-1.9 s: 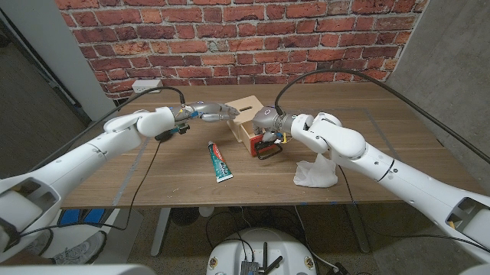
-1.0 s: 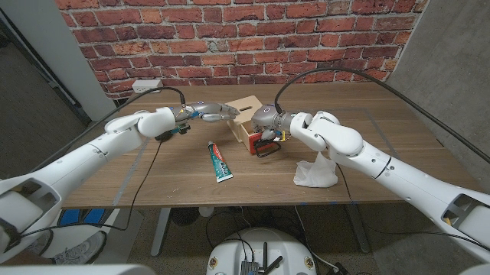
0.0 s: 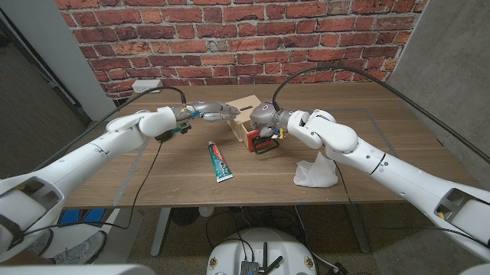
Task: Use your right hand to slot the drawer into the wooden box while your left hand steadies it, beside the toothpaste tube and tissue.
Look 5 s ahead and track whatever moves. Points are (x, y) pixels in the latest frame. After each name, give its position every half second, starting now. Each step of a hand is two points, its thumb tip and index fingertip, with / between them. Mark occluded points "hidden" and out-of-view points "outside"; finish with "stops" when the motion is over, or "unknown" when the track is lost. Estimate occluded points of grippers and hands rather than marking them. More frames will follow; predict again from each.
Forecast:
right robot hand: (257, 137)/(253, 129) (256, 136)/(252, 128) (256, 135)/(251, 127) (256, 135)/(249, 126) (256, 135)/(248, 126) (256, 134)/(248, 124) (256, 133)/(248, 122) (256, 132)/(246, 118) (255, 134)/(243, 112) (255, 134)/(241, 105) (256, 134)/(243, 99)

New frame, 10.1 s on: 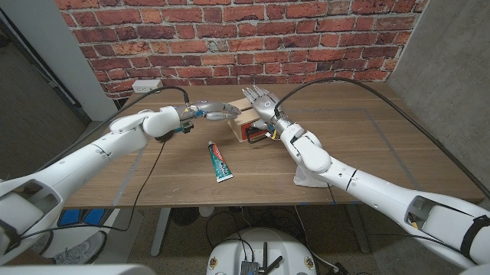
left robot hand: (235, 116)/(241, 113) (235, 116)/(241, 113) (236, 116)/(241, 113) (236, 117)/(242, 113) (236, 117)/(243, 113) (235, 116)/(242, 113) (233, 114)/(240, 111) (232, 109)/(237, 105) (228, 102)/(231, 97) (219, 97)/(223, 90) (212, 94)/(216, 86)
right robot hand: (252, 125)/(242, 90) (251, 125)/(241, 89) (251, 124)/(241, 89) (250, 124)/(241, 89) (251, 125)/(241, 90) (253, 126)/(245, 90) (257, 127)/(251, 92) (261, 126)/(257, 90) (265, 123)/(263, 87) (268, 118)/(271, 85) (271, 112)/(281, 82)

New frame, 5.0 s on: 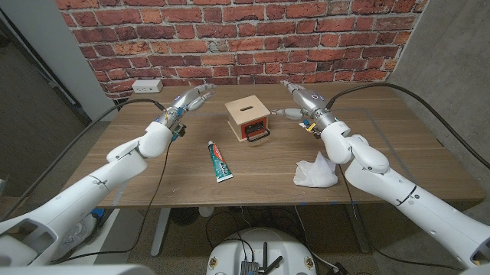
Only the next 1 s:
left robot hand: (212, 94)/(216, 86) (205, 94)/(207, 87) (198, 93)/(199, 87)
right robot hand: (271, 112)/(281, 82) (279, 104)/(291, 84) (287, 96)/(301, 86)

